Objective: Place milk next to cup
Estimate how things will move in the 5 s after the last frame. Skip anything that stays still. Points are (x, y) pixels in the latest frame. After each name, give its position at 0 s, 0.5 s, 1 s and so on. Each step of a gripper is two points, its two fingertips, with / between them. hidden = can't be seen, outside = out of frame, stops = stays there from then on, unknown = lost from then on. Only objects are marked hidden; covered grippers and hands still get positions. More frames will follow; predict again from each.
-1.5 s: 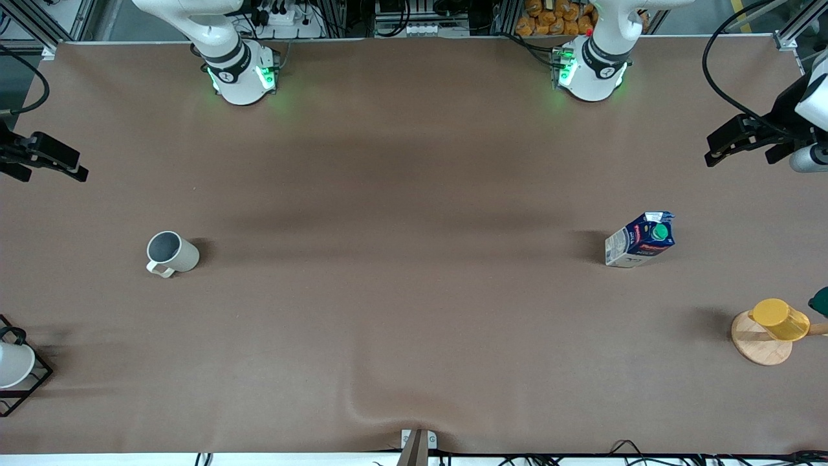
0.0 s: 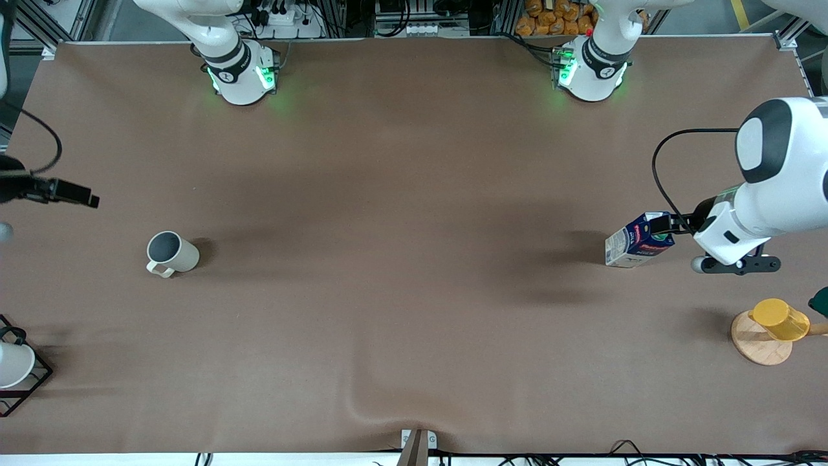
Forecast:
grey mug: (172, 252) (172, 252) (172, 252) (172, 252) (174, 253) (182, 255) (219, 253) (294, 252) (368, 252) (413, 251) (421, 250)
blue and white milk carton: (639, 239) (639, 239) (639, 239) (639, 239) (639, 239) (639, 239) (637, 238) (631, 233) (624, 228) (593, 216) (558, 204)
robot's left gripper: (654, 231)/(697, 229) (645, 230)/(686, 229) (640, 229)/(681, 228) (638, 228)/(678, 227) (636, 228)/(675, 227) (642, 227)/(681, 226) (648, 229)/(671, 229) (648, 236)/(671, 236) (647, 219)/(673, 221) (599, 201)/(625, 203) (562, 182)/(588, 184)
robot's right gripper: (50, 197)/(95, 201) (68, 238)/(109, 242) (89, 250)/(125, 253) (112, 253)/(144, 254) (136, 252)/(155, 252) (156, 253)/(157, 253) (196, 252)/(198, 252) (299, 238)/(300, 238) (362, 242)/(363, 243) (404, 240)/(405, 241) (406, 234)/(416, 242)

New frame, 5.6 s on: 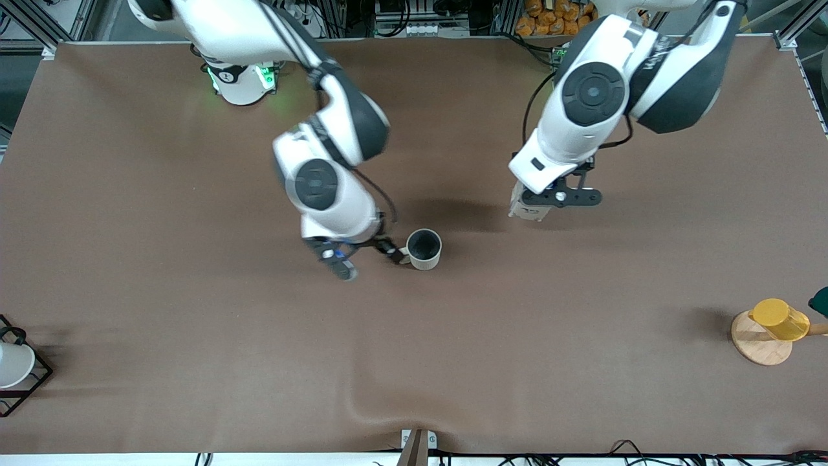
blue and white milk carton: (534, 194) (497, 188) (472, 188) (451, 190) (430, 193) stops
robot's left gripper: (532, 175)/(557, 175) (493, 170)/(518, 170) (450, 167)/(474, 165) (429, 174)/(451, 172) (421, 184)/(443, 182) (419, 190)/(442, 189) (418, 192)/(443, 190) (410, 193)/(446, 190) (405, 180)/(446, 175) (506, 181)/(552, 164) (619, 209)/(663, 184)
robot's right gripper: (369, 228)/(397, 254) (251, 238)/(286, 261) (137, 247)/(176, 262) (74, 234)/(115, 243) (46, 197)/(90, 201) (42, 178)/(87, 182) (44, 178)/(93, 184) stops

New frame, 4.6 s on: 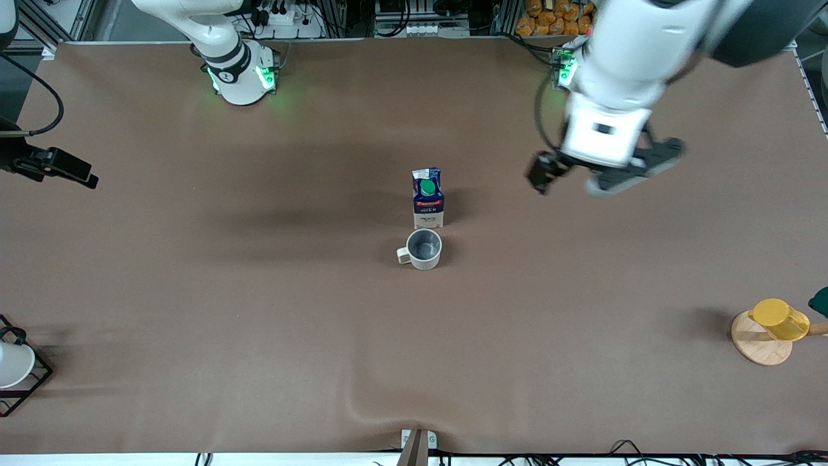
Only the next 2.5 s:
robot's left gripper: (543, 191)/(588, 170) (649, 209)/(692, 183) (679, 210)/(724, 186) (710, 203)/(760, 186) (715, 177)/(767, 167) (696, 161)/(747, 155)

